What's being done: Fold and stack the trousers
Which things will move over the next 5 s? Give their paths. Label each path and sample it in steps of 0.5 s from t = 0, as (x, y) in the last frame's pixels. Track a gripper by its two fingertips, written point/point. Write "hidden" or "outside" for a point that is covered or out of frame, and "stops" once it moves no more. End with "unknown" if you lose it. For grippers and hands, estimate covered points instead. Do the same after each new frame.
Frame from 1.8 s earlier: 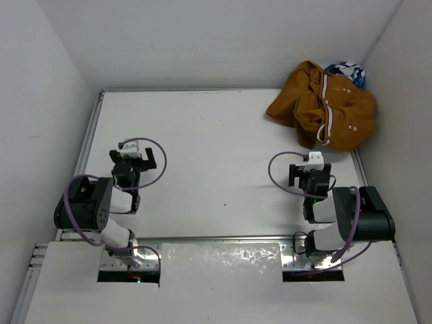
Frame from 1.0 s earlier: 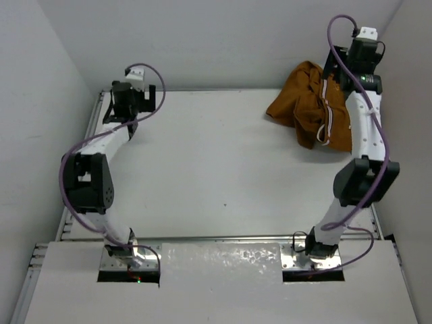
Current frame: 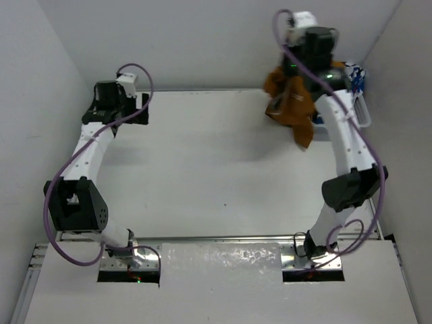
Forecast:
brown trousers: (298, 101) (200, 134) (192, 159) (201, 171) (203, 169) (216, 159) (232, 165) (234, 168) (234, 169) (241, 155) (243, 149)
robot's left gripper: (122, 112)/(144, 115) (77, 105)/(101, 102) (82, 124)/(105, 127) (73, 165)/(94, 162) (87, 162)/(92, 161) (87, 157)/(87, 157) (79, 124)/(90, 126) (99, 146)/(119, 144) (116, 144)/(132, 143) (106, 135)/(106, 135) (14, 99)/(14, 99)
robot's right gripper: (280, 60)/(280, 60) (217, 96)/(217, 96) (277, 140)/(283, 140) (215, 143)/(231, 130) (231, 139)/(231, 139) (285, 79)/(285, 79) (344, 93)/(344, 93) (320, 104)/(320, 104) (314, 116)/(314, 116) (322, 109)/(322, 109) (364, 91)/(364, 91)

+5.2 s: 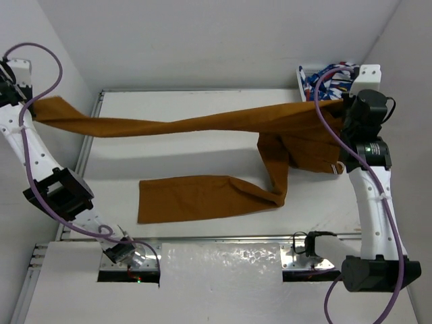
brown trousers: (240, 153) (241, 171) (238, 166) (230, 157) (252, 178) (249, 179) stops
robot's left gripper: (23, 116)/(23, 116) (48, 161)/(48, 161) (111, 144)/(111, 144) (66, 111)/(66, 111) (57, 191)/(57, 191) (97, 134)/(114, 134) (57, 177)/(74, 176) (68, 191)/(80, 206) (79, 183)/(87, 200) (79, 174)/(88, 194) (71, 183)/(71, 183)
robot's right gripper: (362, 102)/(362, 102) (368, 110)/(368, 110) (341, 110)/(341, 110) (340, 116)/(340, 116) (346, 108)/(346, 108) (322, 117)/(322, 117) (321, 118)/(321, 118) (317, 121)/(317, 121) stops

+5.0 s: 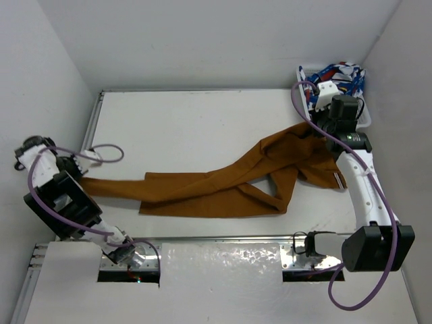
brown trousers: (247, 178) (240, 172) (236, 167) (235, 166) (241, 165) (241, 165) (241, 165) (241, 161) (240, 146) (243, 152) (241, 144)
robot's left gripper: (74, 185)/(74, 185) (83, 164)/(83, 164) (93, 142)/(93, 142) (80, 132)/(99, 130) (73, 156)/(86, 152) (94, 159)/(106, 157) (91, 157)/(102, 155) (94, 153)/(94, 153) (30, 110)/(30, 110) (34, 123)/(34, 123) (36, 118)/(36, 118)
robot's right gripper: (315, 122)/(315, 122) (328, 117)/(328, 117) (325, 121)/(325, 121) (328, 122)/(328, 122) (343, 122)/(343, 122) (342, 124)/(342, 124) (342, 124)/(342, 124) (343, 125)/(343, 125) (360, 94)/(360, 94) (352, 105)/(352, 105) (343, 98)/(343, 98)

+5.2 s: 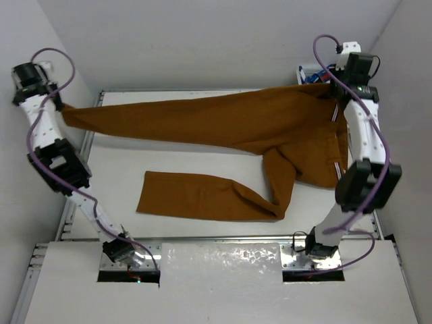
brown trousers: (240, 140) (244, 145) (248, 149) (248, 149) (247, 149) (239, 147) (223, 144) (223, 151) (223, 153) (224, 161) (226, 174)
robot's left gripper: (57, 108)/(57, 108) (70, 106)/(89, 101) (118, 162)/(134, 168) (129, 172)/(146, 181) (144, 170)/(156, 177) (118, 171)/(118, 171) (70, 145)/(70, 145) (65, 159)/(79, 160) (74, 203)/(93, 200) (84, 201)/(84, 201) (79, 211)/(79, 211)
robot's right gripper: (335, 87)/(339, 87) (341, 82)/(366, 84) (356, 156)/(369, 169) (335, 167)/(347, 183) (330, 172)/(338, 181) (343, 171)/(343, 171) (351, 170)/(351, 170) (350, 172)/(350, 172) (349, 173)/(349, 173) (346, 191)/(346, 191) (352, 216)/(352, 216)

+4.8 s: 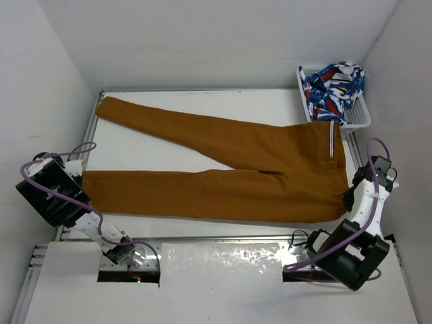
brown trousers: (225, 171) (226, 177) (226, 180) (226, 180) (225, 182) (223, 187) (222, 189) (222, 189) (218, 194) (217, 192) (221, 189)
robot's left gripper: (79, 207)/(79, 207) (72, 212)/(84, 212) (69, 124)/(87, 126) (103, 124)/(123, 122) (101, 135)/(112, 136) (84, 165)/(102, 165) (70, 122)/(91, 120) (79, 146)/(98, 141) (90, 158)/(90, 158) (84, 142)/(84, 142) (67, 139)/(67, 139)
robot's right gripper: (349, 208)/(349, 208) (352, 213)/(363, 227) (363, 158)/(378, 174) (338, 160)/(351, 171) (329, 176)/(341, 187) (336, 178)/(350, 188) (332, 147)/(346, 156) (323, 155)/(338, 164) (327, 161)/(327, 161) (335, 155)/(335, 155) (349, 154)/(349, 154)

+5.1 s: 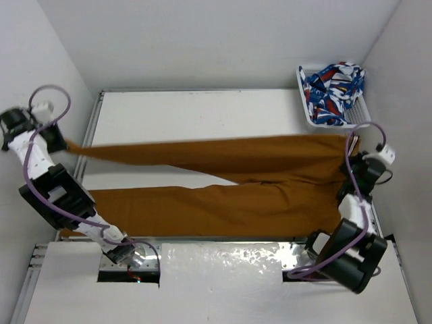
brown trousers: (222, 189) (227, 201) (228, 202) (228, 202) (228, 202) (227, 203) (227, 203) (227, 203) (226, 204) (222, 206) (221, 211)
robot's left gripper: (67, 149)/(67, 149) (73, 192)/(73, 192) (73, 193)/(73, 193) (73, 194)/(73, 194) (73, 195)/(73, 195) (74, 195)/(74, 195) (74, 195)/(74, 195) (72, 195)/(72, 195) (67, 184)/(67, 184) (66, 178)/(66, 178) (66, 196)/(66, 196)
robot's right gripper: (348, 158)/(348, 158) (356, 178)/(363, 197) (330, 112)/(345, 119) (286, 135)/(301, 136) (294, 153)/(305, 154) (299, 157)/(299, 157) (298, 148)/(313, 155) (303, 154)/(307, 156) (309, 152)/(309, 152) (326, 160)/(326, 160) (334, 206)/(334, 206)

